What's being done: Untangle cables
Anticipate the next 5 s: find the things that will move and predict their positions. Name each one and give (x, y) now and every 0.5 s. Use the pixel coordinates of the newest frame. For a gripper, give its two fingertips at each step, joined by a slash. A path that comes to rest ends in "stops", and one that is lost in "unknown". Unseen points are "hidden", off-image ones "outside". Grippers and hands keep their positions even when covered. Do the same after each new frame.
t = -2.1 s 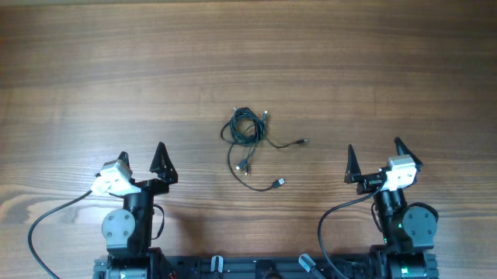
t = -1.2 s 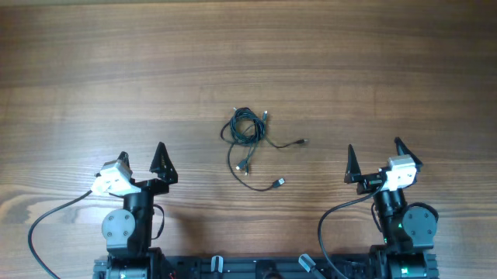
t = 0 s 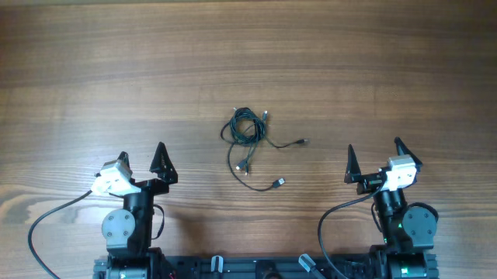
tangled black USB cables: (250, 139) (250, 139) (250, 139) (250, 139) (250, 139) (250, 139) (250, 139) (250, 139) (249, 134) (249, 119) (269, 122)
robot's left gripper: (126, 152)/(160, 143) (128, 152)/(162, 144) (128, 130)/(169, 124) (183, 116)/(221, 121) (190, 118)/(227, 124) (196, 121)/(232, 128) (204, 122)/(238, 129) (226, 122)/(244, 127) (236, 124)/(237, 125) (231, 86)/(231, 86) (258, 97)/(258, 98)
robot's right gripper: (350, 145)/(394, 138) (350, 145)/(394, 138) (351, 145)/(395, 138) (351, 145)/(395, 138) (351, 145)/(395, 138) (351, 145)/(395, 138) (351, 145)/(395, 138) (351, 145)/(395, 138) (351, 145)/(395, 138) (351, 145)/(395, 138) (334, 154)/(364, 141)

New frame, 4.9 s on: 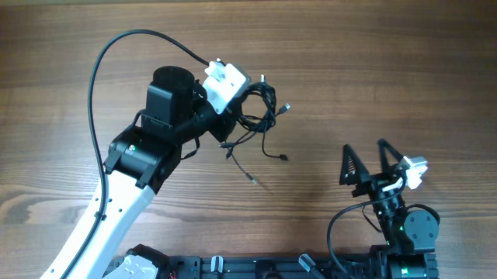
tangled black USB cables: (256, 119) (303, 132) (330, 158) (327, 157) (318, 135) (316, 132) (324, 145) (312, 128) (308, 117) (321, 129) (330, 140)
robot's left gripper: (244, 94)/(244, 94) (292, 106)/(292, 106) (322, 134)/(323, 134) (321, 135)/(321, 135) (290, 91)/(290, 91) (311, 124)/(312, 124) (306, 112)/(306, 112) (273, 93)/(274, 93) (290, 98)/(290, 98) (306, 106)/(307, 106) (316, 120)/(317, 120)
robot's right gripper: (347, 145)/(380, 140) (324, 195)/(356, 155) (338, 177)/(340, 175) (340, 175)/(340, 174) (327, 191)/(327, 191) (330, 182)/(352, 159) (342, 170)/(342, 169) (347, 164)/(354, 159) (335, 172)/(371, 148) (323, 193)/(350, 160) (323, 196)/(341, 169)

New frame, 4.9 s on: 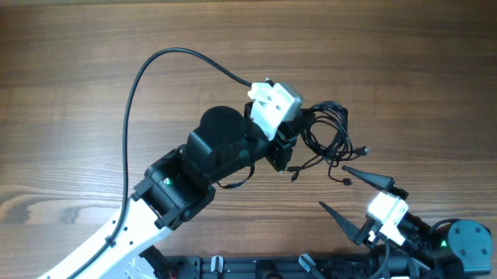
tangled black USB cables: (328, 138) (337, 147) (337, 148) (297, 122) (310, 126) (324, 130) (315, 132) (300, 136) (320, 158) (335, 167) (335, 161)
robot's left gripper: (312, 114)/(312, 115) (327, 133)/(327, 133) (333, 141)/(333, 141) (275, 100)/(275, 100) (284, 99)/(285, 99) (321, 117)/(321, 117) (293, 120)/(294, 121) (278, 115)/(278, 115) (308, 140)/(308, 140) (333, 163)/(333, 164) (320, 155)/(320, 155)
robot's right gripper: (320, 200)/(341, 168) (333, 181)/(339, 173) (342, 171)/(342, 171) (353, 156)/(354, 156) (325, 186)/(356, 150) (331, 178)/(337, 168) (387, 158)/(387, 158) (372, 145)/(402, 158) (322, 184)/(350, 149) (347, 158)/(348, 158) (352, 158)/(353, 158)

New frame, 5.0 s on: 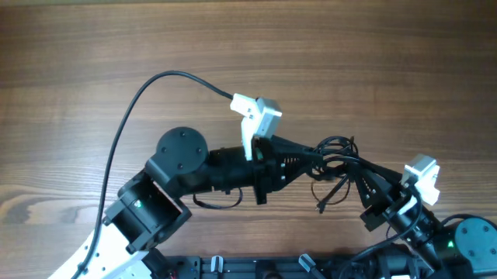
tangled black USB cables: (335, 161) (332, 159) (351, 141) (360, 134) (360, 140) (355, 141) (360, 140) (355, 136) (348, 133) (347, 134) (352, 135)
robot's left gripper: (320, 155)/(320, 155) (271, 103)/(297, 132) (294, 125)/(323, 146) (339, 130)/(355, 146) (348, 136)/(348, 136) (348, 114)/(348, 114) (290, 80)/(295, 75) (320, 146)/(339, 144) (322, 137)/(338, 136) (329, 129)/(329, 129) (341, 129)/(341, 129)
robot's right gripper: (352, 158)/(353, 158) (351, 158)/(352, 158) (373, 140)/(373, 140) (366, 142)/(366, 142) (365, 145)/(365, 145) (370, 150)/(370, 150) (378, 153)/(379, 153) (373, 146)/(373, 146) (356, 150)/(356, 150) (355, 150)/(355, 150) (364, 151)/(364, 151)

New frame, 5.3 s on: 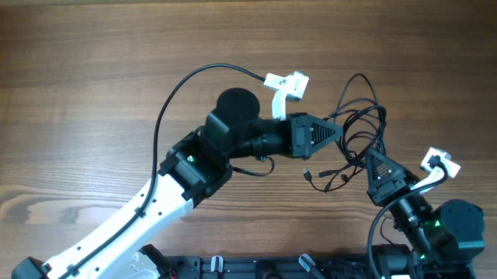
tangled black USB cables: (358, 136) (353, 133) (352, 136) (359, 130) (355, 127) (344, 131) (350, 133) (352, 133) (341, 138) (319, 151) (315, 153)
robot's left gripper: (341, 131)/(341, 131) (301, 99)/(301, 99) (246, 60)/(251, 54) (276, 116)/(295, 105) (312, 136)/(340, 133) (328, 130)/(328, 130) (325, 111)/(325, 111) (272, 54)/(272, 54) (253, 80)/(269, 64) (299, 113)/(312, 126) (305, 114)/(314, 126)
robot's right gripper: (368, 150)/(368, 150) (371, 152)/(371, 152) (371, 152)/(371, 153) (378, 143)/(378, 143) (372, 139)/(372, 139) (359, 145)/(359, 145) (375, 148)/(375, 148) (374, 150)/(375, 150) (371, 145)/(372, 145) (346, 154)/(347, 154) (346, 155)/(346, 155)

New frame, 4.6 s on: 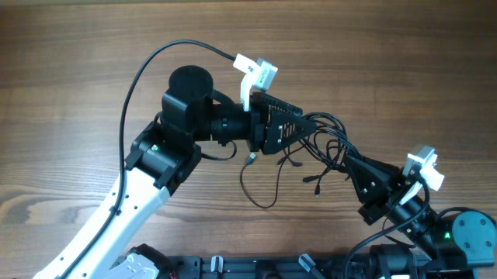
tangled black USB cables: (315, 153) (315, 153) (310, 151) (308, 151) (318, 164) (325, 176) (318, 168) (303, 154) (300, 156) (309, 167) (308, 162)
robot's left gripper: (302, 114)/(315, 128) (308, 118)/(317, 130) (314, 124)/(314, 125) (304, 120)/(304, 121) (329, 142)/(329, 143) (339, 159)/(339, 159) (341, 158)/(341, 159) (301, 109)/(301, 110) (306, 114)/(306, 114) (326, 135)/(326, 135) (319, 125)/(319, 125)
robot's right gripper: (346, 155)/(346, 154) (345, 155)/(346, 155) (344, 156)/(345, 156) (335, 163)/(369, 145) (324, 182)/(346, 153) (328, 176)/(352, 149) (332, 165)/(344, 151) (328, 169)/(331, 164) (320, 180)/(348, 143) (322, 180)/(340, 152) (330, 165)/(331, 164)

